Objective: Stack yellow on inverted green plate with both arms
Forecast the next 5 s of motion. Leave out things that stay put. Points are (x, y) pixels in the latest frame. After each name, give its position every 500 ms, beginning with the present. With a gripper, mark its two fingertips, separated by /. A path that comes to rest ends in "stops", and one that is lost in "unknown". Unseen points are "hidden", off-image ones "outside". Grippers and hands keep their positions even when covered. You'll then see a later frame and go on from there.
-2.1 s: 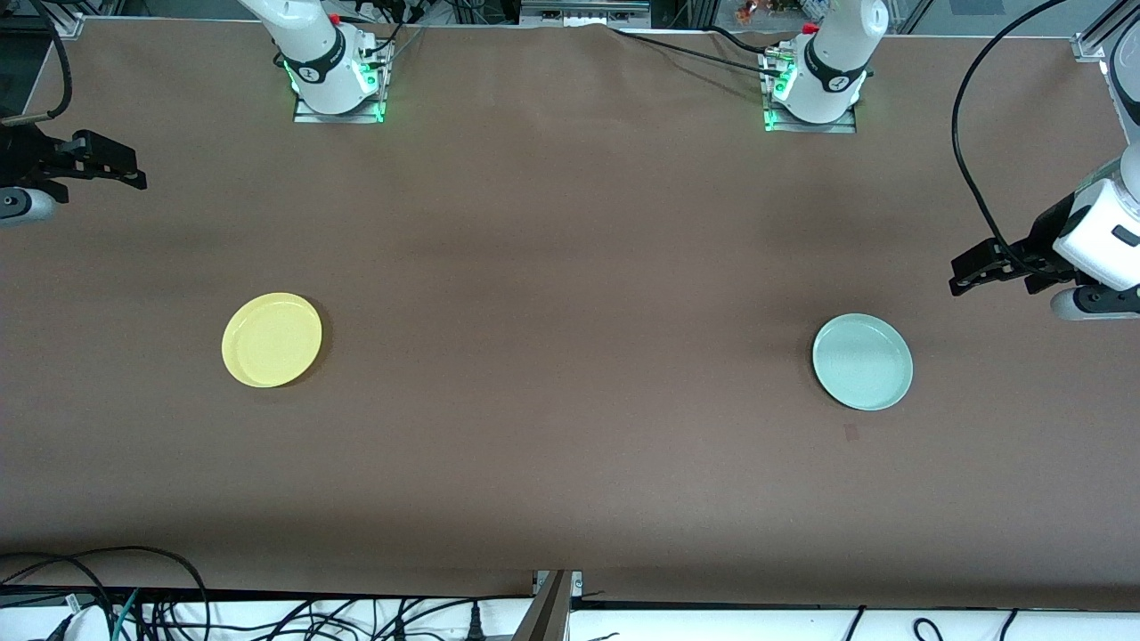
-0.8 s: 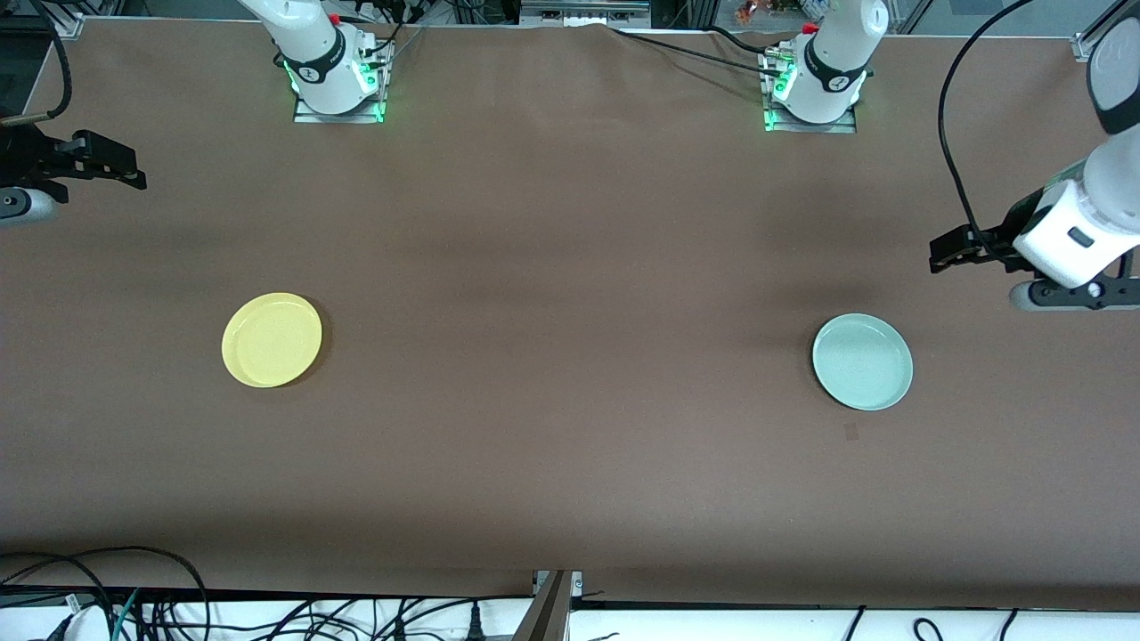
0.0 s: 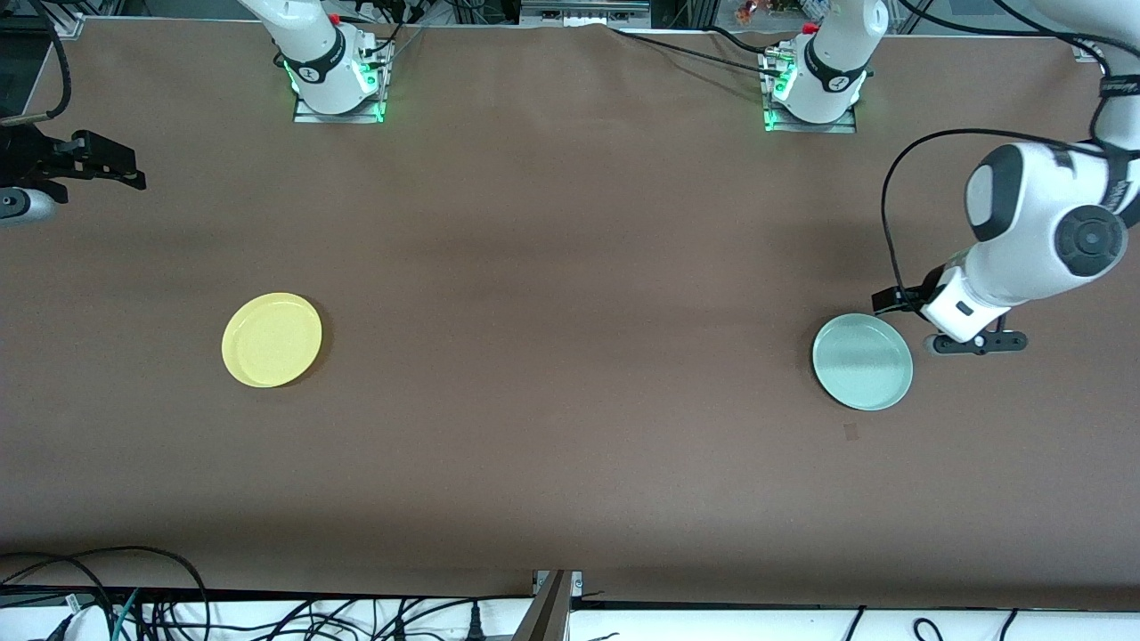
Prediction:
pale green plate: (862, 361) (862, 361) (862, 361) (857, 353) (850, 361) (808, 361) (742, 339) (696, 311) (673, 303) (653, 299) (634, 296)
robot's left gripper: (876, 310)/(929, 308) (883, 325)/(931, 322) (880, 340)/(917, 337) (898, 351)/(902, 351) (900, 357)/(902, 357) (857, 359)/(859, 359) (799, 333)/(801, 333) (723, 298)/(725, 298) (672, 273)/(673, 273) (649, 270)/(649, 270) (632, 269)/(633, 268)
robot's right gripper: (67, 194)/(139, 182) (67, 194)/(139, 182) (67, 194)/(139, 182) (67, 194)/(139, 182) (65, 194)/(137, 182) (58, 217)/(127, 210) (59, 262)/(122, 261) (116, 318)/(169, 318) (170, 324)/(217, 325) (195, 321)/(236, 326) (202, 325)/(239, 328)

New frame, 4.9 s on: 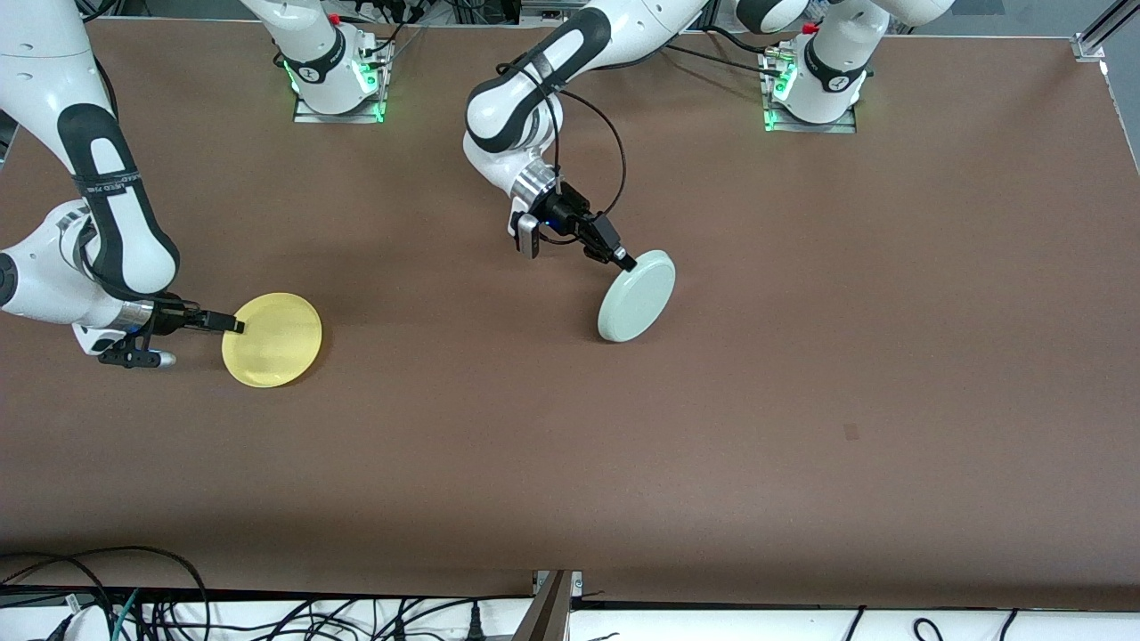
yellow plate: (273, 340) (273, 340) (273, 339) (273, 337) (272, 336) (261, 332) (269, 315) stops
pale green plate: (636, 296) (619, 298) (613, 293) (600, 287) (587, 283) (568, 284) (539, 286) (506, 281) (469, 269) stops
robot's left gripper: (635, 269)/(635, 268) (619, 272)/(619, 271) (607, 269)/(610, 261) (595, 264)/(602, 250) (572, 260)/(593, 245) (542, 269)/(575, 261) (503, 277)/(544, 277) (462, 268)/(508, 270) (425, 252)/(471, 257) stops
robot's right gripper: (202, 325)/(239, 328) (204, 329)/(241, 331) (219, 331)/(237, 331) (228, 333)/(229, 333) (225, 335)/(226, 335) (210, 333)/(211, 333) (219, 323)/(220, 323) stops

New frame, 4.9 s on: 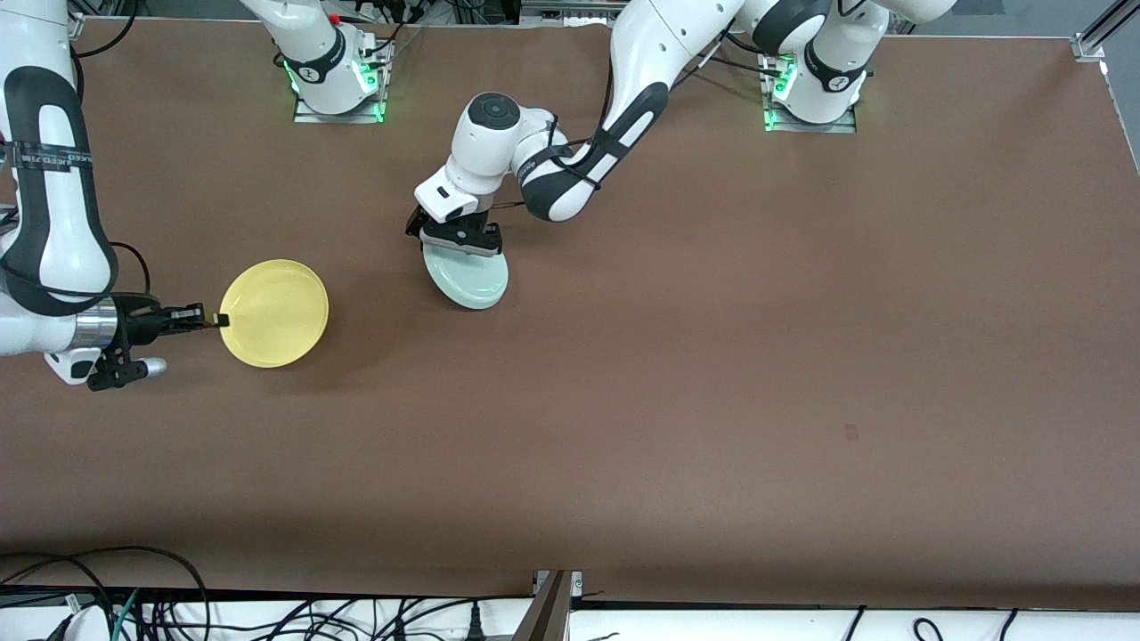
yellow plate: (274, 313) (274, 313) (274, 313) (274, 313) (282, 312) (313, 310) (386, 299) (445, 288) (495, 278) (545, 269) (551, 273)
pale green plate: (465, 269) (502, 276) (549, 275) (555, 291) stops
robot's left gripper: (422, 248)/(467, 257) (465, 249)/(505, 266) (537, 236)/(571, 256) (513, 205)/(548, 228) (512, 220)/(554, 240) (623, 321)/(681, 330) (769, 290)/(835, 292) (852, 218)/(924, 213) (909, 248)/(974, 239) (921, 259)/(985, 249) (946, 272)/(1011, 262)
robot's right gripper: (224, 321)/(225, 321) (224, 321)/(225, 320) (225, 321)/(225, 320) (224, 321)/(225, 320) (230, 321)/(231, 320) (259, 320)/(260, 320) (332, 310)/(333, 310) (406, 291)/(407, 290) (470, 273)/(470, 273) (497, 269)/(498, 269) (505, 273)/(505, 272)

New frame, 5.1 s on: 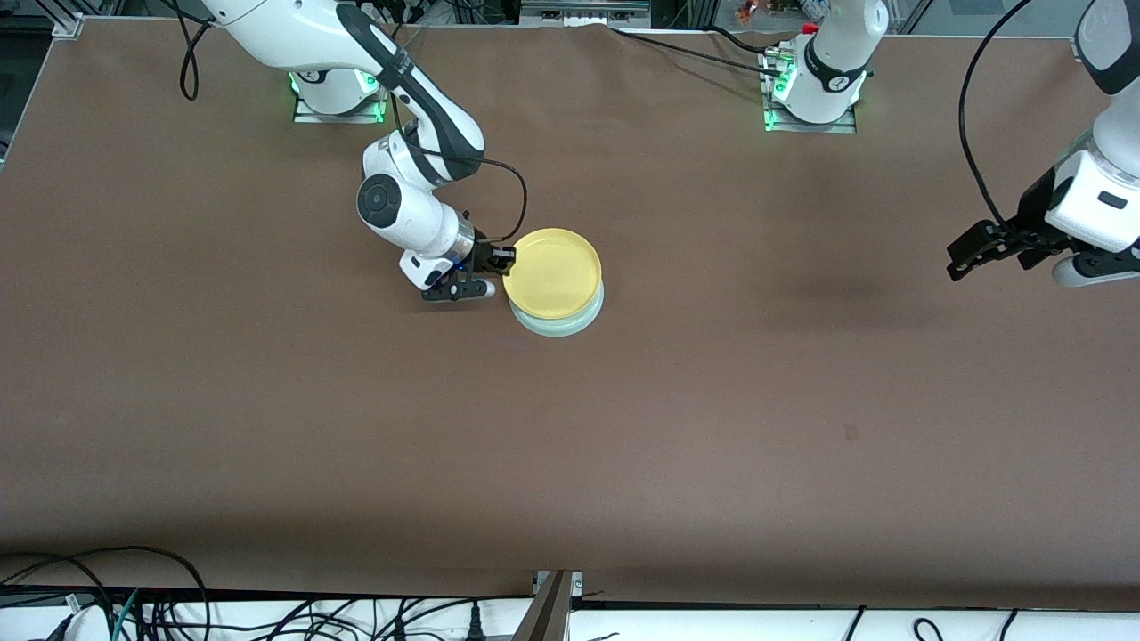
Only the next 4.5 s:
robot's right gripper: (505, 273)/(506, 273) (511, 274)/(512, 274) (510, 278)/(511, 278) (507, 282)/(508, 282) (510, 279)/(513, 279) (465, 299)/(502, 297) (329, 293)/(388, 286) (176, 258)/(245, 255) (66, 182)/(144, 184) (74, 165)/(150, 165)

